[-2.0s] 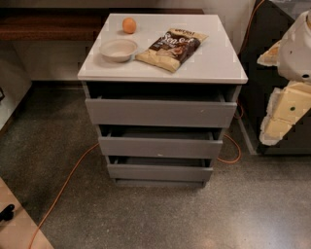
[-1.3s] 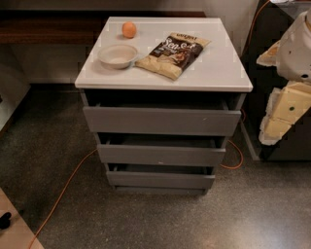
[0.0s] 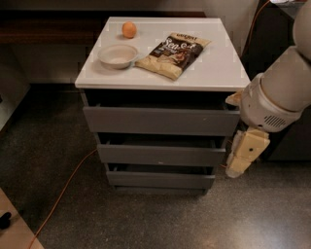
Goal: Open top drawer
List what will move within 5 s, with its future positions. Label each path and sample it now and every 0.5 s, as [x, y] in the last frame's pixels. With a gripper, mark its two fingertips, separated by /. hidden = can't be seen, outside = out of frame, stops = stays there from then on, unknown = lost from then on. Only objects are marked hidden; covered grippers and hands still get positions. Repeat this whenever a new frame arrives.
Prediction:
robot gripper: [227, 101]/[231, 175] [216, 111]/[217, 180] [209, 113]/[207, 176] [203, 112]/[199, 167] [197, 110]/[191, 159] [195, 108]/[189, 158] [193, 106]/[188, 155] [191, 104]/[186, 152] [190, 103]/[185, 149] [189, 101]/[183, 146] [190, 99]/[183, 143]

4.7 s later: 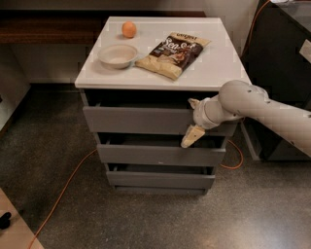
gray drawer: [162, 118] [162, 118] [162, 118] [162, 119] [162, 121] [162, 125] [161, 127] stops
robot gripper: [189, 100]/[183, 145] [190, 99]/[183, 143] [188, 103]/[183, 136] [186, 109]/[183, 127] [185, 114]/[183, 127] [186, 120]/[184, 134] [186, 125]/[183, 138] [185, 126]/[183, 139] stops

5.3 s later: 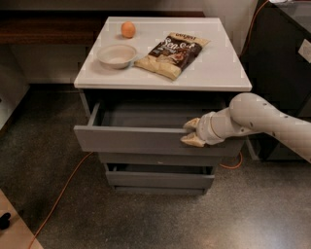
gray drawer: [161, 128] [161, 129] [161, 130] [161, 133] [161, 134] stops
robot gripper: [184, 127]/[181, 140] [182, 126]/[178, 150] [179, 129]/[176, 144] [176, 137]/[176, 144] [174, 141]/[174, 144] [174, 130]/[174, 136] [175, 120]/[173, 127] [174, 118]/[173, 123] [174, 120]/[173, 124] [173, 124]/[173, 128] [173, 131]/[173, 134]

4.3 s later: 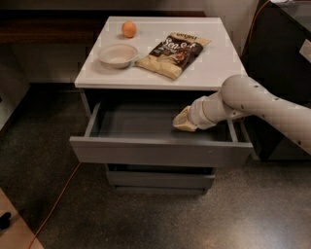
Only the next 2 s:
gray drawer: [161, 134] [161, 135] [161, 136] [161, 138] [161, 142]
robot gripper: [173, 122]/[173, 125] [173, 128]/[173, 132] [172, 135]/[172, 138] [173, 141]/[173, 144] [174, 146]/[174, 150]

